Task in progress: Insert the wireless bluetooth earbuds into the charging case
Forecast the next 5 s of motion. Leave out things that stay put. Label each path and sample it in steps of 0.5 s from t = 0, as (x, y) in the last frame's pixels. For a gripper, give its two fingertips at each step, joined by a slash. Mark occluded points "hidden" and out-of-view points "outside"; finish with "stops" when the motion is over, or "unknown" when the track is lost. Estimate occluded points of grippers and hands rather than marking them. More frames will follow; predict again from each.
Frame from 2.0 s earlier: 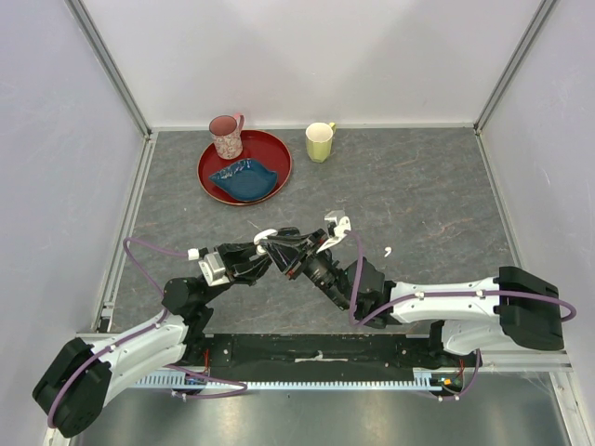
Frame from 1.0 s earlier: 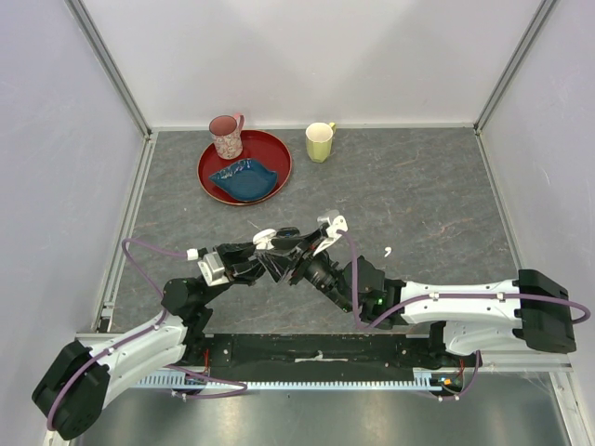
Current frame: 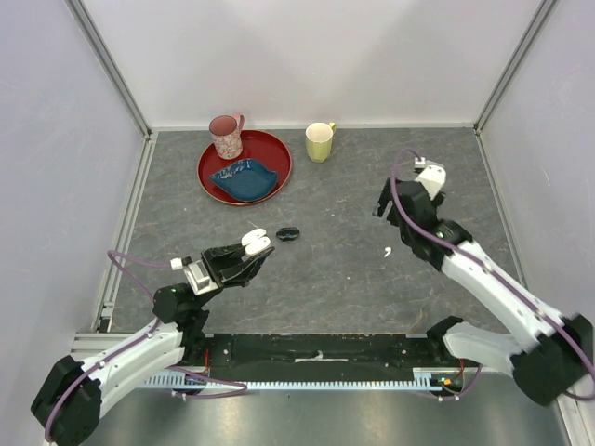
white earbud: (388, 251) (388, 251) (388, 251) (388, 251) (388, 251) (388, 251) (388, 251) (387, 251) (385, 252) (373, 250) (356, 235)
robot's right gripper: (383, 201)/(413, 210) (379, 238)/(397, 241) (383, 246)/(396, 250) (386, 245)/(396, 249) (386, 246)/(395, 249) (385, 245)/(395, 248) (384, 246)/(393, 249) (384, 247)/(392, 249) (386, 248)/(389, 249) (373, 242)/(376, 243) (356, 225)/(359, 225)

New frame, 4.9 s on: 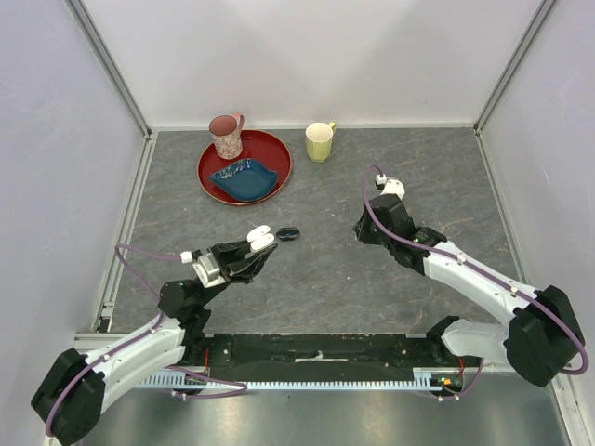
white earbud: (358, 237) (341, 222) (319, 223) (294, 231) (285, 232) (279, 233) (271, 236) stops
robot's right gripper: (357, 227)/(360, 227) (342, 209)/(345, 209) (322, 213)/(324, 212) (292, 227)/(295, 225) (283, 230)/(286, 227) (275, 231)/(278, 228) (269, 232)/(273, 230) stops

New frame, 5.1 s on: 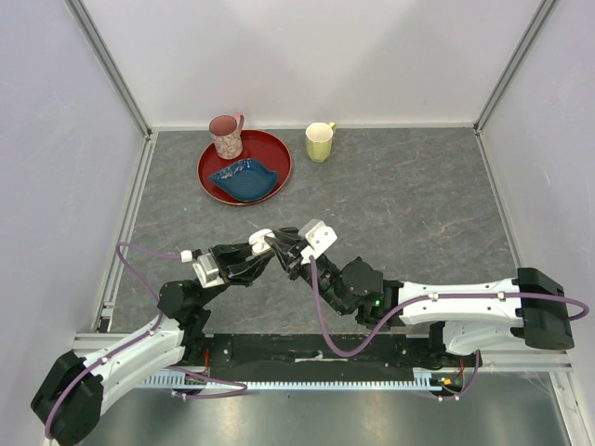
white earbud: (270, 235) (272, 232) (269, 233) (267, 235) (267, 235) (268, 233) (269, 234) (270, 238) (268, 239) (267, 239) (276, 250)
robot's right gripper: (268, 234)/(271, 231) (270, 232)/(273, 229) (268, 233)/(271, 230) (266, 234)/(269, 232) (266, 233)/(269, 230) (267, 231)/(271, 228) (268, 234)/(271, 231) (267, 238)/(270, 235) (267, 237)/(292, 218) (303, 205)/(333, 195) (289, 209)/(314, 201)

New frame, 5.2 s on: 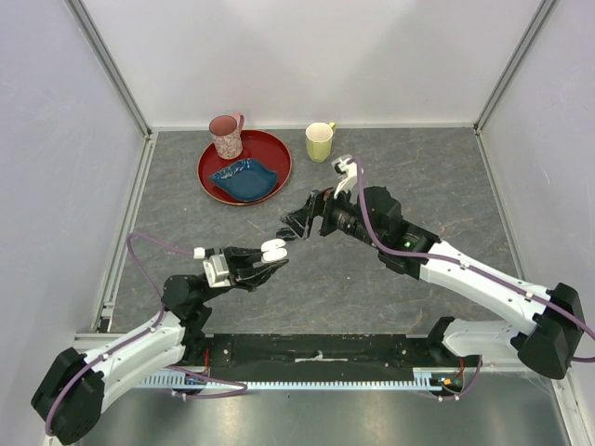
white charging case: (273, 251) (280, 252) (282, 252) (290, 247) (305, 237) (303, 256) (301, 256) (300, 258) (298, 261) stops
robot's left gripper: (284, 250)/(287, 258) (291, 251)/(294, 260) (292, 249)/(294, 258) (295, 239)/(299, 246) (309, 244)/(314, 246) (307, 264)/(312, 264) (306, 265)/(310, 264) (306, 265)/(311, 263) (301, 267)/(306, 265) (296, 269)/(304, 266) (282, 269)/(294, 266)
robot's right gripper: (283, 217)/(306, 207) (277, 230)/(298, 219) (281, 236)/(302, 224) (300, 223)/(327, 217) (342, 209)/(369, 216) (344, 210)/(370, 219) (341, 214)/(367, 222) stops

